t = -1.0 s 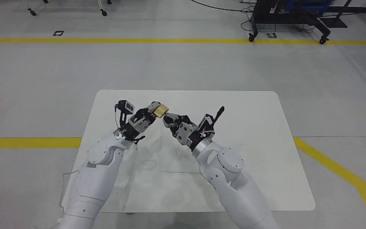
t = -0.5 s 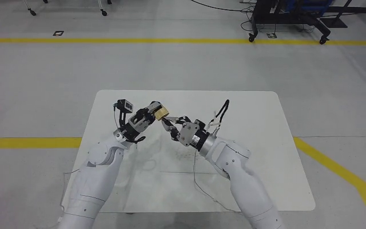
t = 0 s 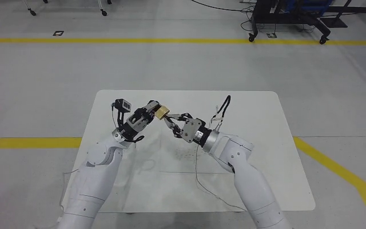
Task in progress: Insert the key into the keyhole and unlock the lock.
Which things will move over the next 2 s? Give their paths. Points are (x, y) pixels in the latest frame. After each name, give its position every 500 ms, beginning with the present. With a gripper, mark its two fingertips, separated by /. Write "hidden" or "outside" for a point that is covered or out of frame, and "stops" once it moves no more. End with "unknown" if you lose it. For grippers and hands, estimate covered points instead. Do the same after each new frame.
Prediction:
brass padlock: (160, 110) (169, 123) (177, 132) (179, 135) (180, 135)
small metal key: (165, 116) (174, 129) (181, 138) (183, 140) (183, 140)
robot's left gripper: (158, 102)/(158, 102) (160, 105)/(160, 104) (177, 123)/(178, 122) (173, 126)/(178, 123) (119, 105)/(124, 104)
robot's right gripper: (165, 115)/(165, 116) (208, 99)/(183, 128) (209, 98)/(182, 129) (209, 98)/(182, 129) (243, 85)/(206, 108)

